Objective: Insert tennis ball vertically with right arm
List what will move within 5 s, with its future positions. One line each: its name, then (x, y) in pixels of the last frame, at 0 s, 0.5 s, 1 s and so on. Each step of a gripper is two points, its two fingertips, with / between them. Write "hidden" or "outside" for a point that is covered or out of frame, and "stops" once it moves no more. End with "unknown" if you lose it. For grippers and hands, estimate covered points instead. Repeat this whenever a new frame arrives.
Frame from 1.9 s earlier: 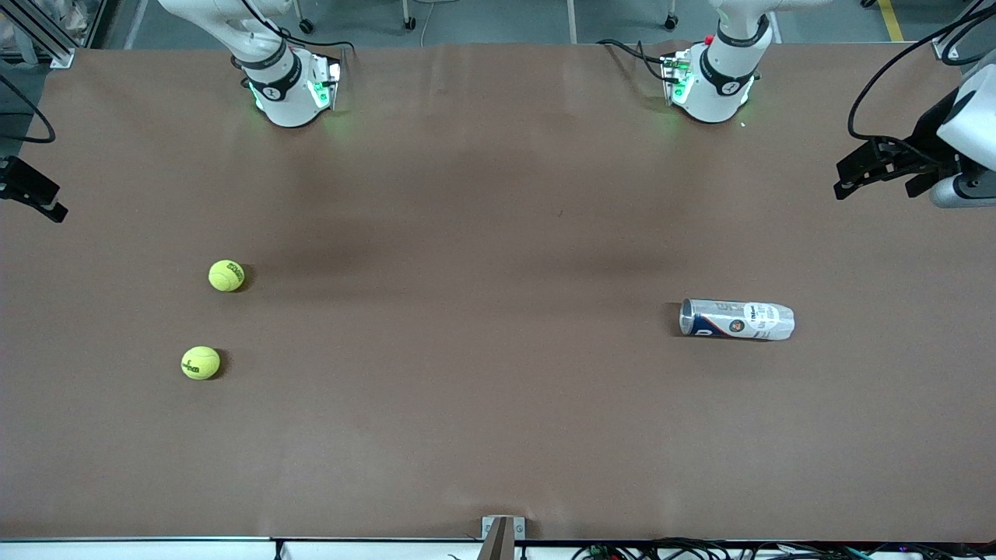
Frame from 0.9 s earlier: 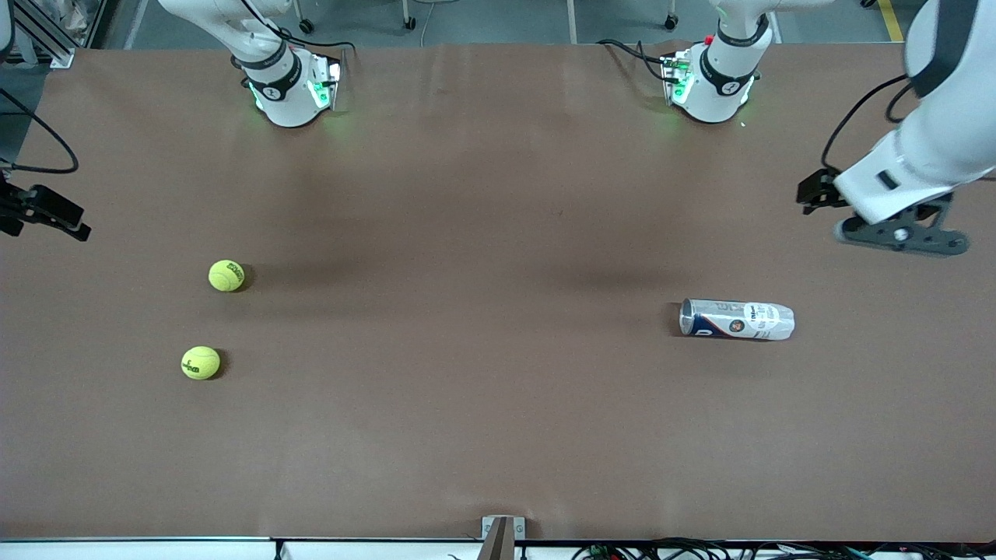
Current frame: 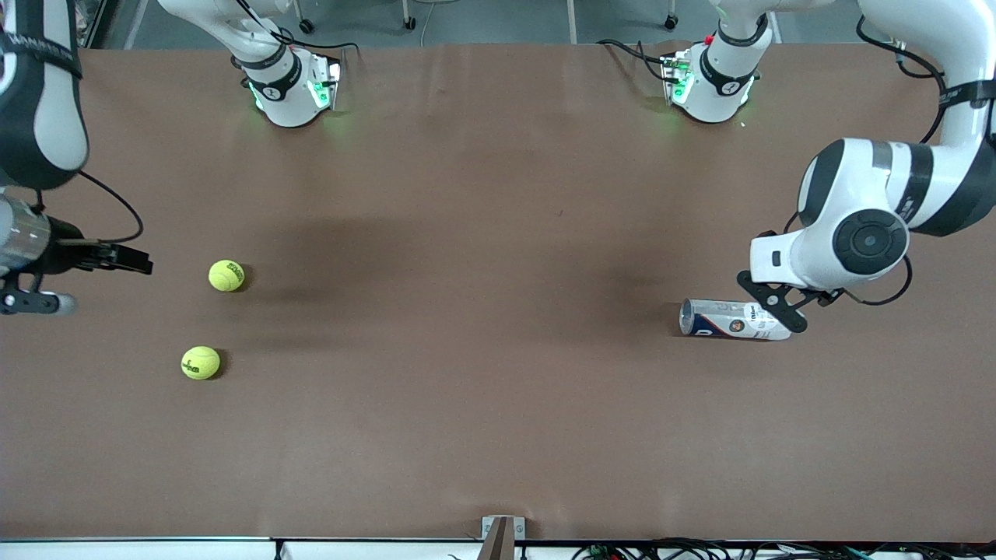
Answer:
yellow tennis ball: (226, 275) (226, 275) (226, 275) (226, 275) (226, 275) (226, 275) (224, 276) (219, 278) (195, 286) (184, 292) (194, 296)
clear tennis ball can with label: (736, 319) (736, 319) (736, 319) (736, 319) (736, 319) (736, 319) (736, 320) (736, 322) (733, 324) (706, 325) (637, 314)
robot's left gripper: (765, 256)/(805, 289) (765, 277)/(791, 317) (745, 285)/(760, 327) (746, 292)/(756, 333) (733, 295)/(738, 336) (730, 299)/(734, 340) (730, 302)/(733, 342) (731, 305)/(734, 340) (732, 310)/(734, 338) (711, 315)/(712, 344) (635, 298)/(640, 329)
robot's right gripper: (94, 264)/(147, 268) (154, 272)/(199, 275) (182, 272)/(224, 274) (191, 274)/(231, 277) (195, 273)/(234, 276) (199, 272)/(238, 274) (205, 271)/(237, 273) (206, 274)/(232, 275) (174, 281)/(203, 283) (166, 288)/(199, 287) (172, 293)/(205, 292)

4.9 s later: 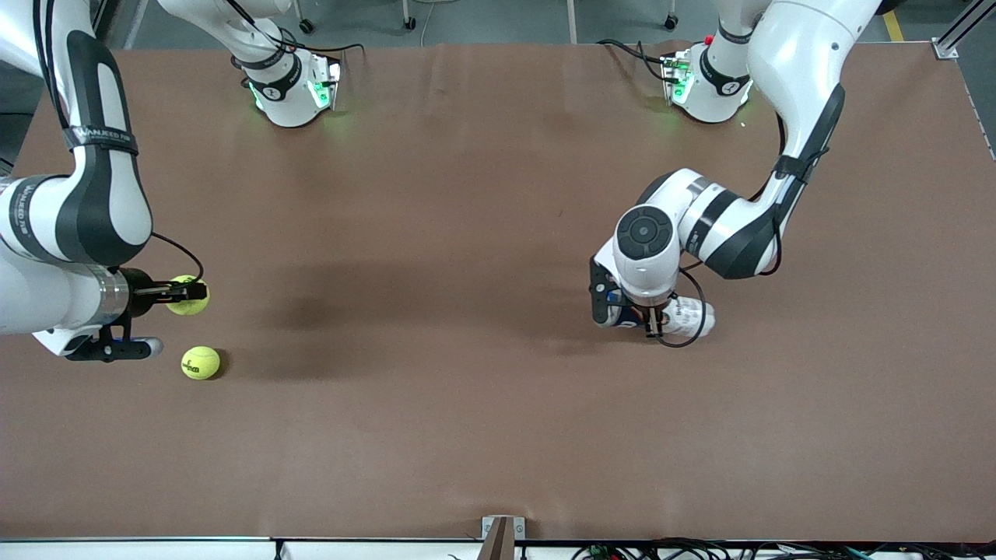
yellow tennis ball: (187, 296) (225, 295) (283, 286) (351, 253) (377, 243) (403, 268) (414, 277) (424, 285) (433, 293) (436, 299) (440, 304)
clear tennis ball can with label: (655, 313) (565, 321) (478, 326) (442, 306) (442, 308) (440, 304) stops
robot's left gripper: (650, 300)/(653, 330) (561, 312)/(568, 343) (468, 323)/(482, 352) (428, 300)/(445, 328) (431, 303)/(448, 330) (429, 297)/(446, 324) stops
robot's right gripper: (169, 292)/(202, 291) (210, 292)/(241, 290) (269, 284)/(294, 279) (339, 252)/(365, 242) (364, 240)/(391, 230) (389, 267)/(416, 258) (407, 280)/(434, 272) (410, 285)/(437, 277) (361, 307)/(403, 298) (167, 354)/(214, 345) (150, 366)/(196, 359)

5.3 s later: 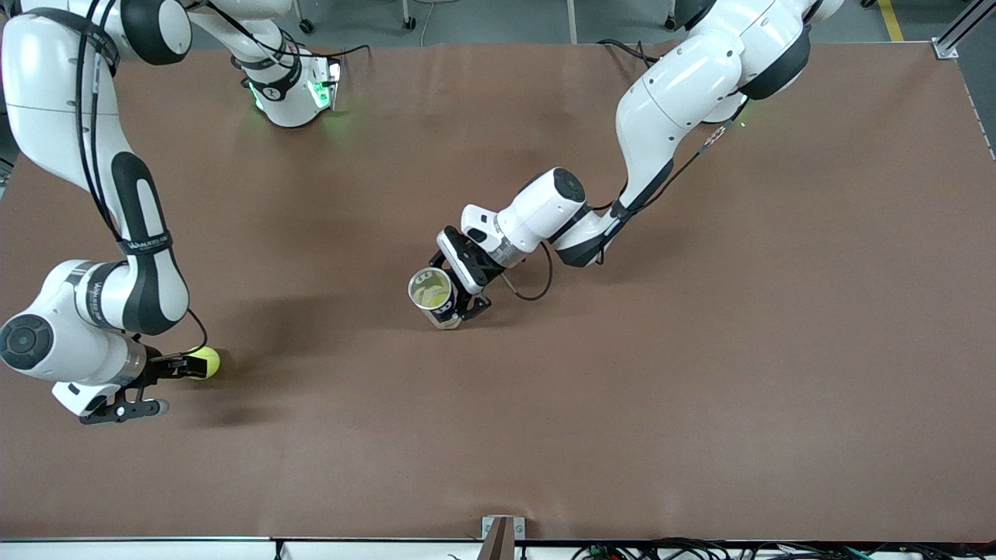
yellow tennis ball: (201, 362) (201, 362) (200, 362) (214, 357) (263, 318) (357, 303) (406, 301) (417, 295) (428, 289) (432, 291) (435, 295)
robot's right gripper: (154, 378)/(200, 372) (166, 367)/(209, 362) (182, 363)/(211, 359) (185, 368)/(214, 363) (250, 317)/(273, 310) (350, 303)/(372, 297) (395, 300)/(419, 295) (406, 291)/(429, 287) (412, 285)/(436, 280) (398, 288)/(433, 282) (235, 314)/(277, 314)

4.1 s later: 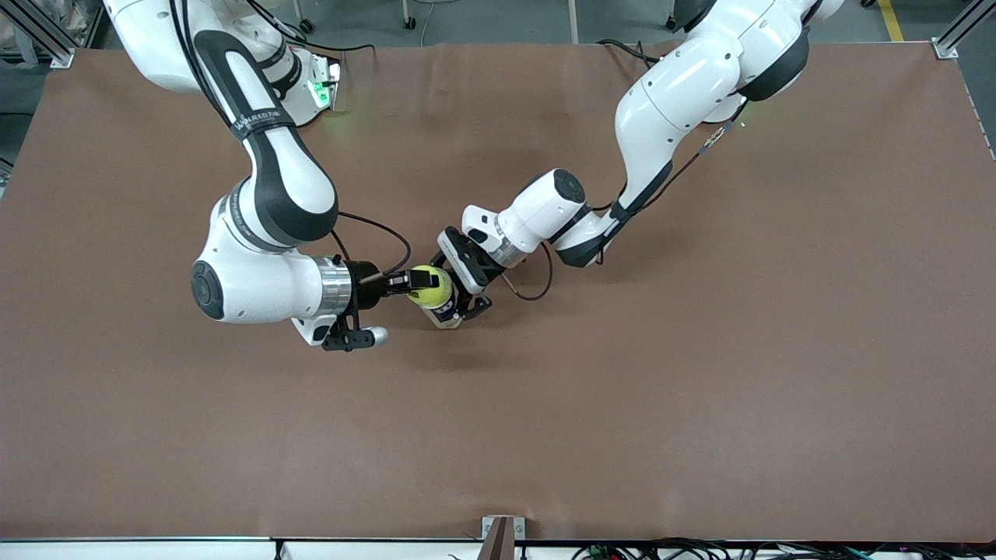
robot's left gripper: (426, 290)/(443, 319) (426, 290)/(443, 319) (425, 285)/(446, 321) (431, 280)/(452, 315) (446, 284)/(467, 318) (458, 280)/(478, 314) (470, 284)/(491, 318) (493, 286)/(515, 321) (559, 302)/(591, 337) (643, 324)/(690, 351) (741, 313)/(800, 330)
robot's right gripper: (412, 285)/(436, 280) (391, 291)/(427, 285) (207, 310)/(251, 311) (43, 281)/(102, 289) outside outside/(35, 239) outside/(55, 215) outside/(57, 216) outside/(59, 217) outside/(59, 218) (3, 220)/(69, 222)

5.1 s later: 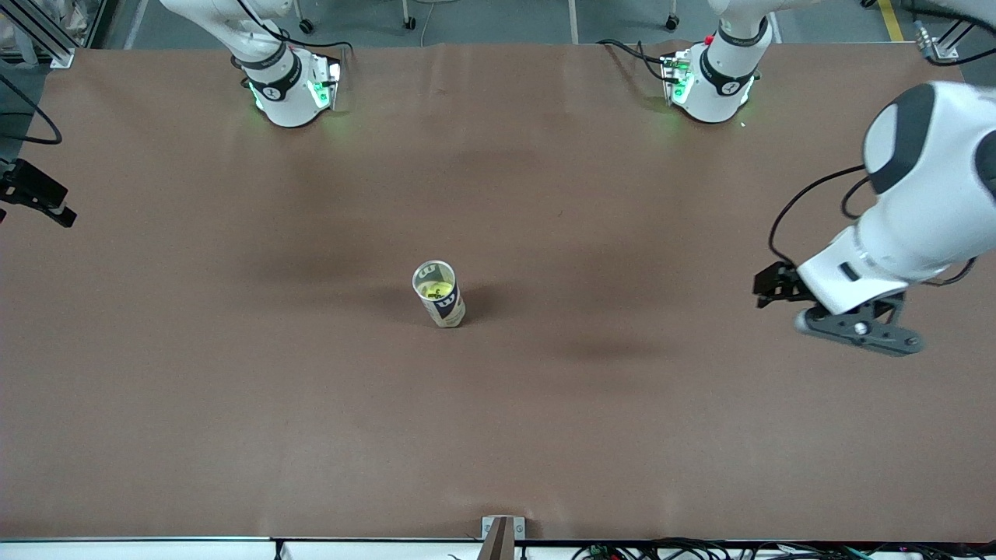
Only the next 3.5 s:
robot's left gripper: (761, 305)/(822, 320) (842, 256)/(916, 263) (873, 185)/(945, 187) (846, 164)/(914, 165) (822, 160)/(889, 161) (822, 165)/(889, 166) (824, 170)/(891, 171) (827, 174)/(894, 175)

